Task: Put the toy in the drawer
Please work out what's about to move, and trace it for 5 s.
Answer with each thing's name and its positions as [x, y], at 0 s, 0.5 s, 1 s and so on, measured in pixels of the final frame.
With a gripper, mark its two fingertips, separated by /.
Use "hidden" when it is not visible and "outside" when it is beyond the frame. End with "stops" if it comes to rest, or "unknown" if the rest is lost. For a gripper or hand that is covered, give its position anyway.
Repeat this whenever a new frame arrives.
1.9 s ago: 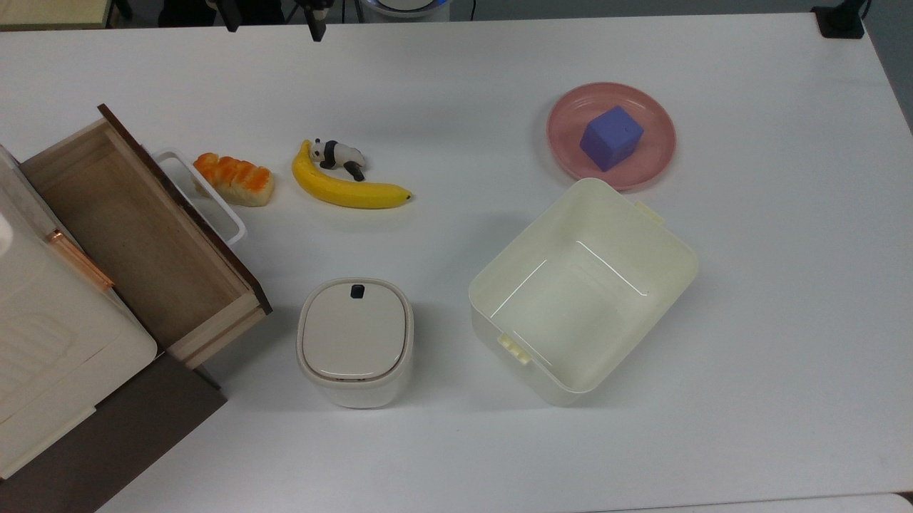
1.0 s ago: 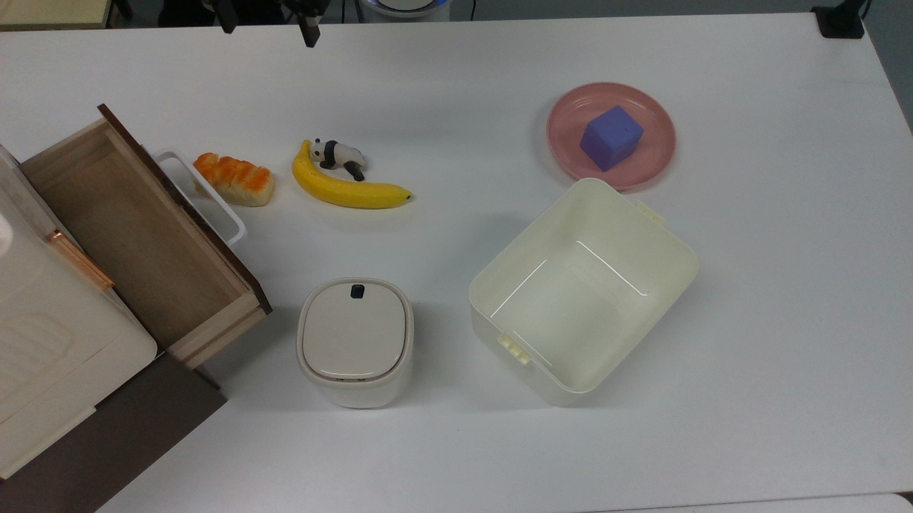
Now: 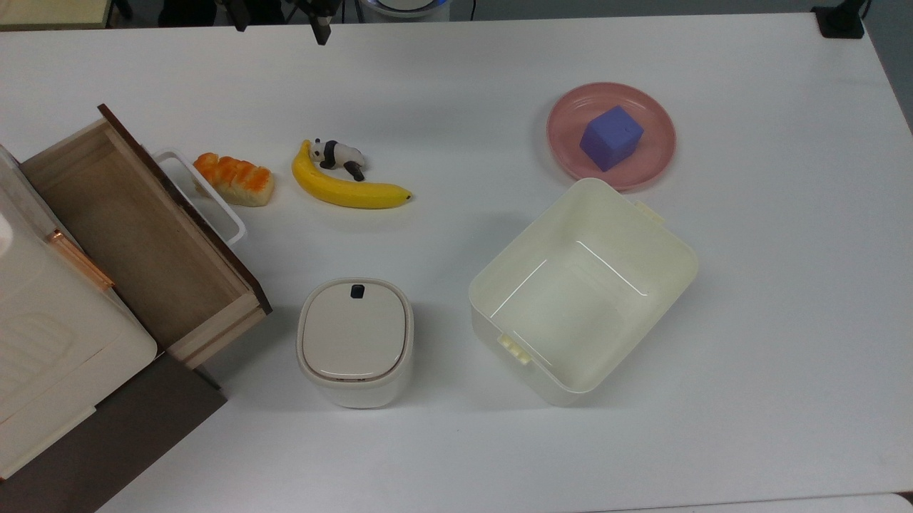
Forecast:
panda toy: [338, 158] [338, 158] [338, 158] [338, 158] [338, 158] [338, 158] [337, 158] [351, 124] [368, 93] stops
gripper: [247, 26]/[320, 38] [249, 28]/[321, 40] [266, 57]/[337, 70] [269, 111]/[335, 124] [294, 136]/[356, 143] [316, 147]/[372, 151] [321, 158]/[367, 159] [334, 160]/[350, 160] [342, 160]/[342, 160] [329, 145]/[360, 145] [355, 109]/[406, 107]

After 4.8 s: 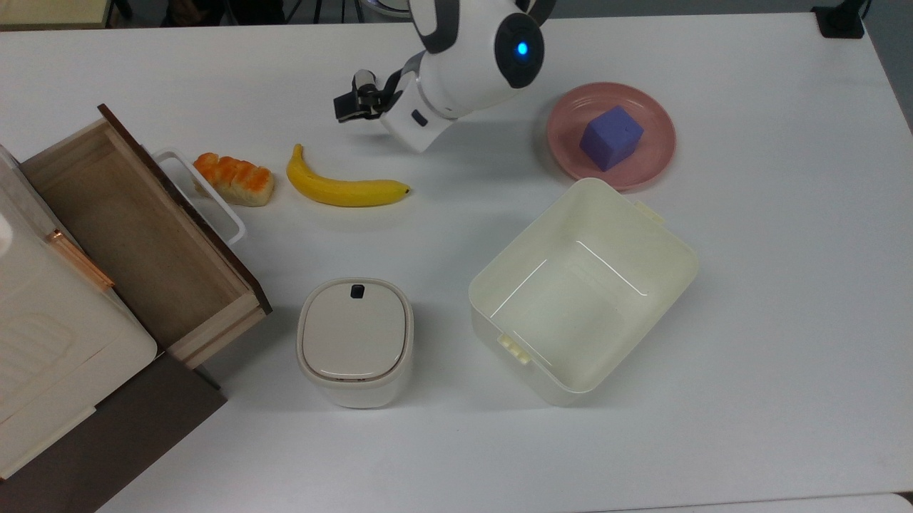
gripper: [343, 116]/[395, 116] [369, 104]/[417, 100] [359, 108]/[409, 105] [359, 124]/[411, 123] [371, 85]/[420, 85] [352, 45]/[402, 50] [354, 61]/[403, 64] [347, 75]/[395, 76] [348, 85]/[379, 85] [348, 92]/[370, 93] [347, 101]/[373, 105]

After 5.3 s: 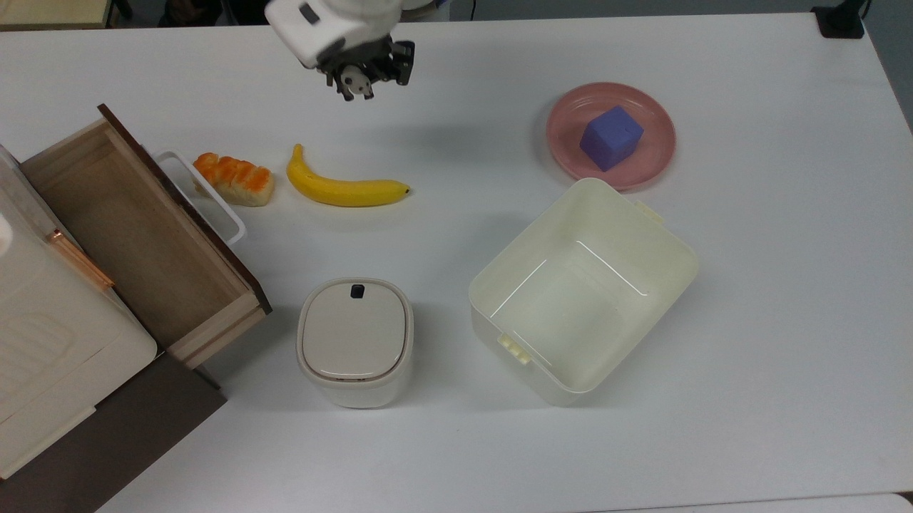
panda toy: [355, 78] [254, 47] [158, 111] [76, 150] [69, 175] [98, 196] stops
gripper: [332, 79]/[363, 84] [254, 53]/[288, 61] [145, 134]/[175, 149] [70, 160]/[98, 178] [42, 172]/[71, 193] [23, 152]/[82, 195] [62, 112]/[116, 151] [199, 36]/[271, 64] [270, 42]/[348, 63] [246, 19]/[327, 31] [232, 29]/[311, 38]

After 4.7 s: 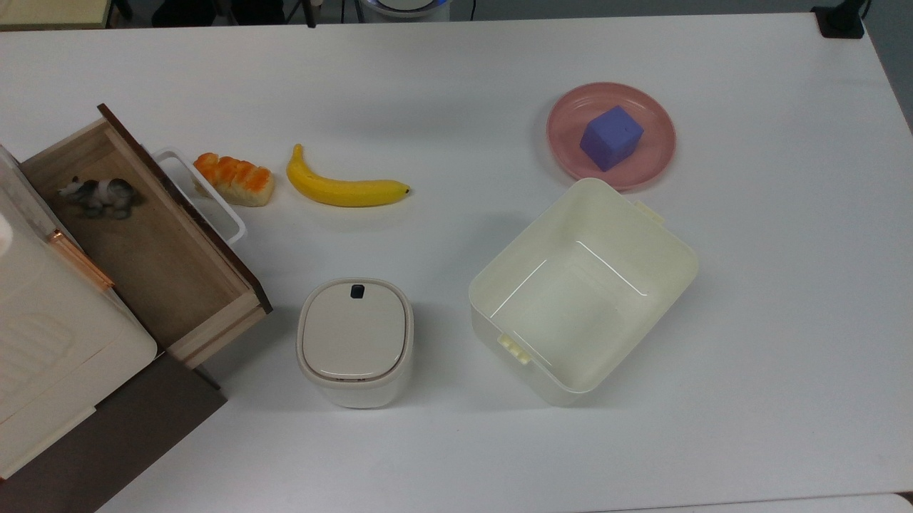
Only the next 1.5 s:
gripper: [226, 11]/[307, 22] [254, 56]/[332, 63] [249, 19]/[327, 25] [252, 22]/[333, 23]

